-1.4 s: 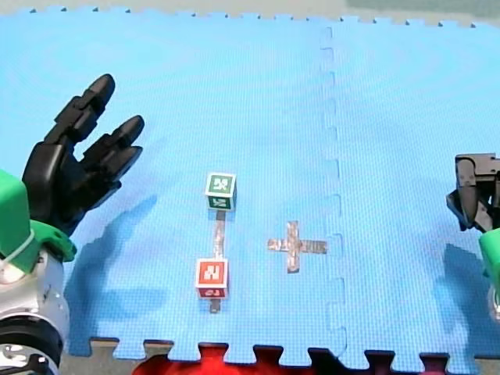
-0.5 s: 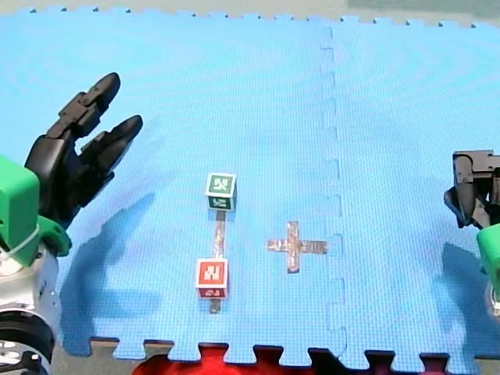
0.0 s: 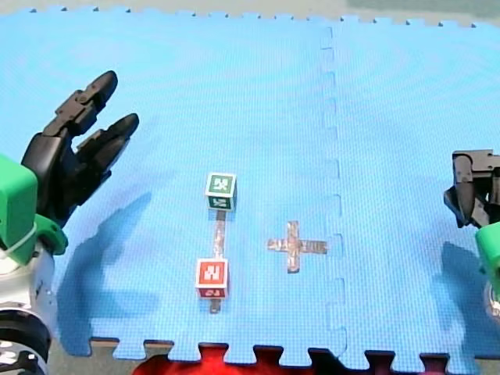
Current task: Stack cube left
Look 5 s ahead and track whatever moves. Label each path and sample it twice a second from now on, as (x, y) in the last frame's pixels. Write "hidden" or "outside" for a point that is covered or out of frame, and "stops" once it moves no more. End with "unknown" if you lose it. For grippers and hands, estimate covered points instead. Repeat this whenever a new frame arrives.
robot's left hand: (131, 122) (130, 123) (116, 155) (130, 177) (123, 201) (111, 225) (142, 263) (160, 288) (167, 296) stops

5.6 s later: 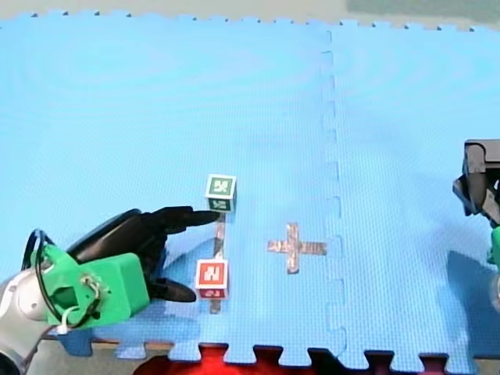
red cube: (212, 279) (213, 280) (213, 280) (214, 279) (213, 280) (213, 276) (234, 232) (252, 216) (273, 213) (281, 221) (283, 222)
robot's left hand: (169, 294) (179, 304) (178, 304) (181, 300) (179, 302) (179, 300) (200, 246) (211, 231) (228, 220) (243, 230) (247, 231)
robot's right hand: (448, 170) (451, 166) (449, 164) (447, 160) (446, 164) (445, 168) (442, 172) (436, 174) (431, 173) (429, 169) (427, 168)

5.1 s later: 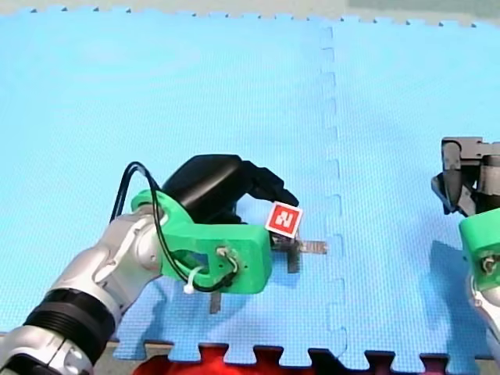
red cube: (284, 222) (291, 225) (300, 227) (303, 230) (303, 236) (287, 238) (276, 236) stops
green cube: hidden hidden hidden hidden hidden (210, 176) (198, 174) stops
robot's left hand: (248, 232) (256, 236) (264, 239) (266, 241) (265, 245) (255, 250) (241, 246) (245, 244) (248, 244) (233, 242) (196, 219)

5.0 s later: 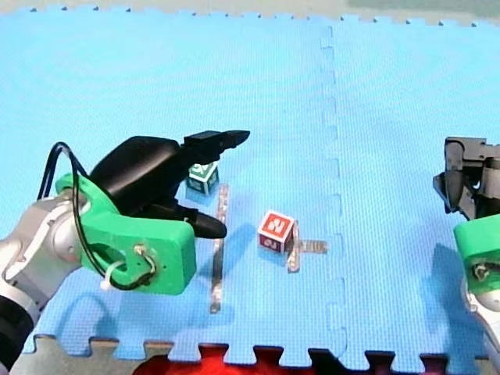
robot's left hand: (196, 219) (160, 210) (150, 211) (154, 209) (177, 194) (174, 181) (168, 192) (158, 198) (174, 194) (182, 203) (177, 204)
robot's right hand: (428, 167) (430, 173) (428, 174) (428, 175) (437, 174) (438, 179) (440, 179) (441, 182) (443, 184) (451, 182) (455, 184)

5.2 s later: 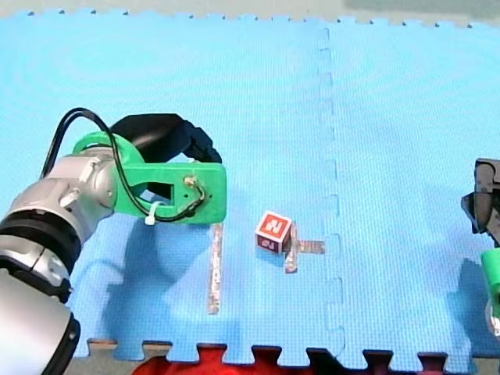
green cube: (198, 178) (195, 178) hidden hidden (190, 172) stops
robot's left hand: (175, 200) (172, 203) (172, 208) (176, 217) (161, 256) (148, 260) (161, 219) (167, 192) (158, 193) (128, 209) (141, 198)
robot's right hand: (457, 186) (459, 192) (460, 193) (458, 193) (457, 189) (455, 186) (450, 187) (446, 187) (446, 188) (459, 195) (460, 195)

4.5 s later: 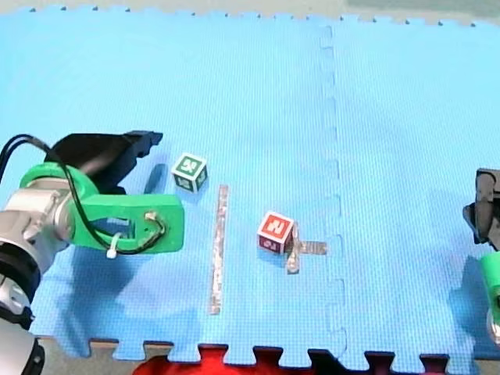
green cube: (190, 172) (190, 172) (190, 172) (190, 172) (190, 172) (183, 170) (177, 168) hidden (188, 205) stops
robot's left hand: (128, 210) (140, 197) (152, 192) (163, 189) (165, 197) (163, 219) (154, 212) (166, 215) (168, 243) (170, 240) (189, 220)
robot's right hand: (459, 195) (460, 195) (459, 193) (462, 192) (463, 195) (468, 202) (475, 206) (472, 206) (470, 203) (470, 195) (461, 198)

